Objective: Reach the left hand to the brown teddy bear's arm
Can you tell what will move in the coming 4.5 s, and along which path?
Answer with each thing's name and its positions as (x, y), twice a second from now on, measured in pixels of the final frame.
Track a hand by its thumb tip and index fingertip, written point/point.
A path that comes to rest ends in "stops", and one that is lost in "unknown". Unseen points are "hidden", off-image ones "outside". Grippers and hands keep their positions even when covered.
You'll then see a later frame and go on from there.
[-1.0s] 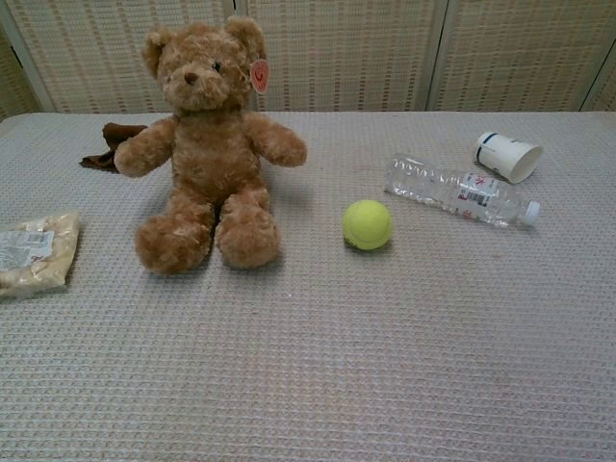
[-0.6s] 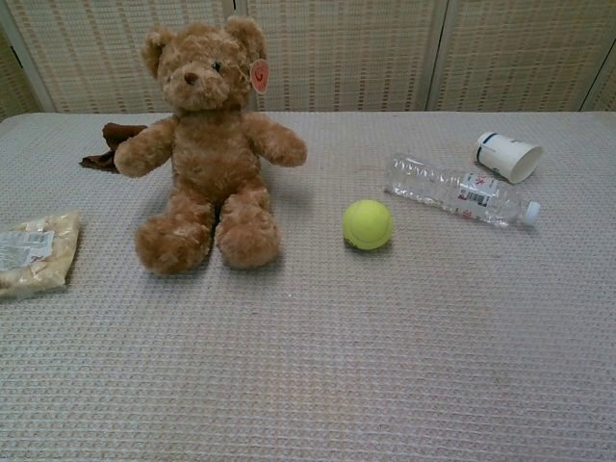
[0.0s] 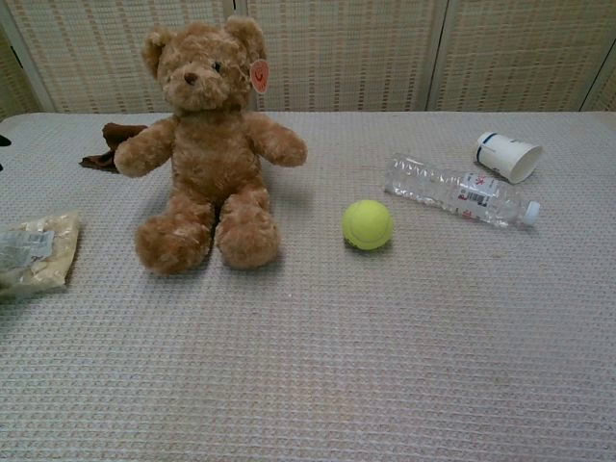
left robot hand: (0, 198)/(11, 143) (77, 181)/(96, 126) (105, 185)/(115, 134) (137, 183)/(144, 138) (151, 174)/(153, 135) (146, 163)/(142, 133) (138, 157)/(133, 134) (138, 156)/(135, 139) (139, 161)/(135, 143) (139, 172)/(136, 154)

